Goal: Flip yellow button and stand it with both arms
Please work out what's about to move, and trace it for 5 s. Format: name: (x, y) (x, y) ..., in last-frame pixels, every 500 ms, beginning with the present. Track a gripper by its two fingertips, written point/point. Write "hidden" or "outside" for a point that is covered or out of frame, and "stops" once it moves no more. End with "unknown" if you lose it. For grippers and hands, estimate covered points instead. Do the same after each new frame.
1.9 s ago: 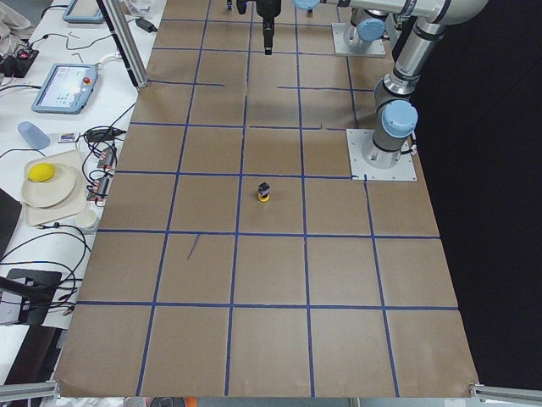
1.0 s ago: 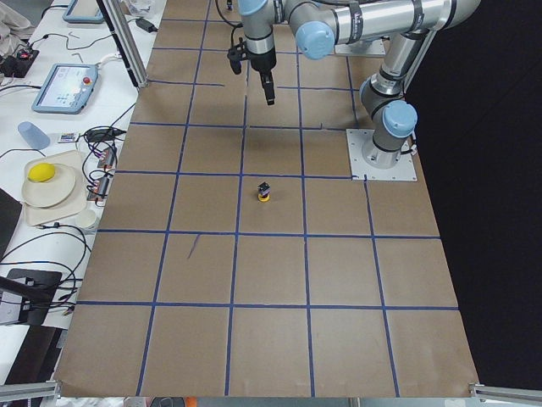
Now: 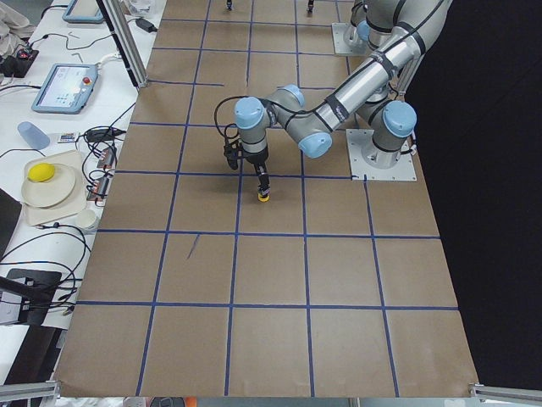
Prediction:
yellow push button with black body: (263, 192) (263, 192) (263, 192) (263, 192) (264, 192) (264, 192) hidden hidden (257, 65) (262, 31) (267, 6)
robot's left gripper: (265, 185)/(258, 166) (265, 191)/(259, 174) (267, 194)/(260, 178) (267, 195)/(260, 179) (268, 197)/(261, 180) (268, 195)/(263, 183) (265, 189)/(262, 183) (261, 155)/(257, 148) (258, 93)/(254, 87) (267, 36)/(262, 30) (272, 11)/(266, 5)

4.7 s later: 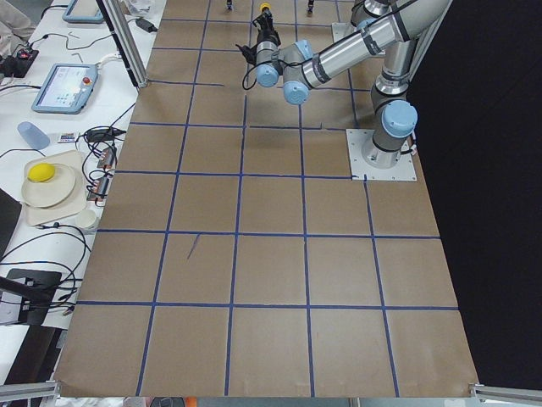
robot's left gripper: (269, 21)/(264, 16) (273, 8)/(267, 3) (273, 8)/(267, 2) (273, 7)/(267, 2) (273, 7)/(267, 1) (273, 6)/(267, 0) (273, 4)/outside (273, 4)/outside (273, 3)/outside (275, 3)/outside (273, 5)/outside

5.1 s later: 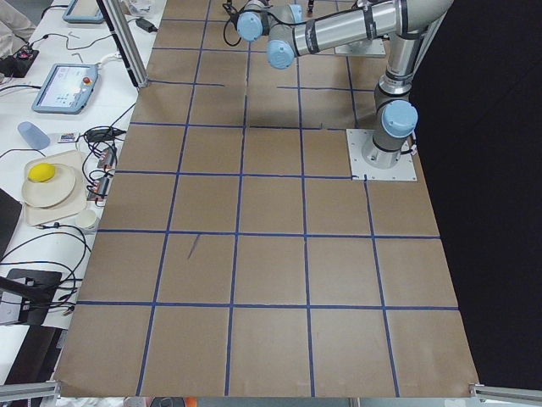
robot's left gripper: (270, 6)/outside (262, 25)/(250, 3) (263, 45)/(257, 26) (262, 53)/(263, 36) stops

